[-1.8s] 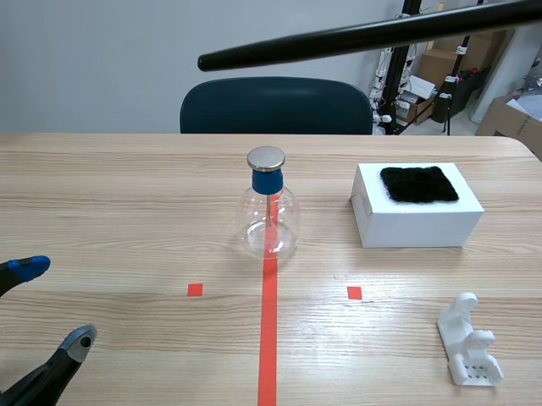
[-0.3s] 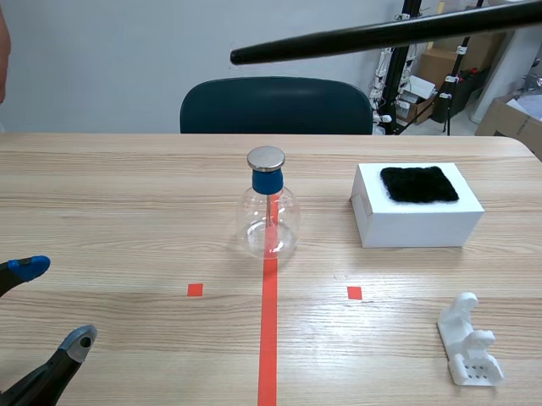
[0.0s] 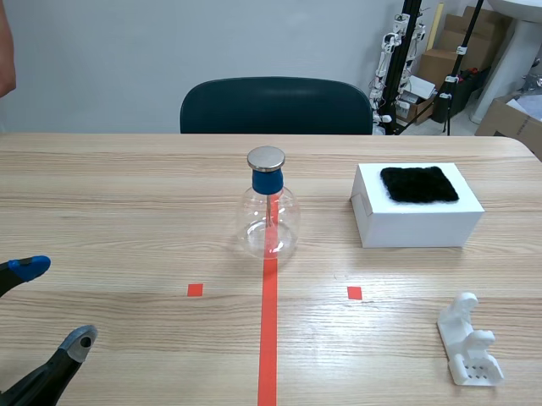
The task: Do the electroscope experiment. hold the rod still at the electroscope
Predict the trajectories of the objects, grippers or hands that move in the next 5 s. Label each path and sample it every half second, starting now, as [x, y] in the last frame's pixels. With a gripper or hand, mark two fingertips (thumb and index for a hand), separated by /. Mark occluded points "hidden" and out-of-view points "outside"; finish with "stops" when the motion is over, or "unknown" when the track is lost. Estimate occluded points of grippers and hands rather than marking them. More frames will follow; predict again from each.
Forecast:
black rod: hidden hidden [326, 16] [363, 38] [376, 53] [381, 64] [386, 76] stops
human hand: outside outside outside [2, 105]/[8, 110] [62, 111]/[82, 111] [138, 118]/[174, 113] [214, 126]/[266, 114] [214, 167]/[279, 142] [183, 131]/[224, 119] [93, 92]/[106, 97] outside
robot's right gripper: outside outside outside [435, 7]/outside [418, 53]/[417, 44] [414, 62]/[413, 54] stops

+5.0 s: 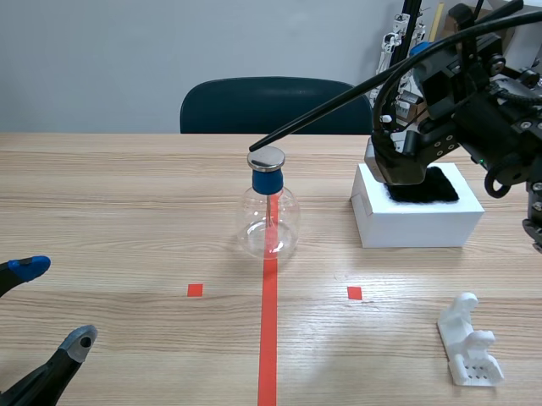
black rod: [386, 76] [386, 76] [386, 76] [411, 62] [429, 69] [432, 118] [418, 172] [397, 206] [388, 222] stops
robot's right gripper: [414, 62]/[413, 54] [414, 62]/[413, 54] [414, 62]/[413, 54] [468, 22]/[468, 11] outside outside outside outside stops

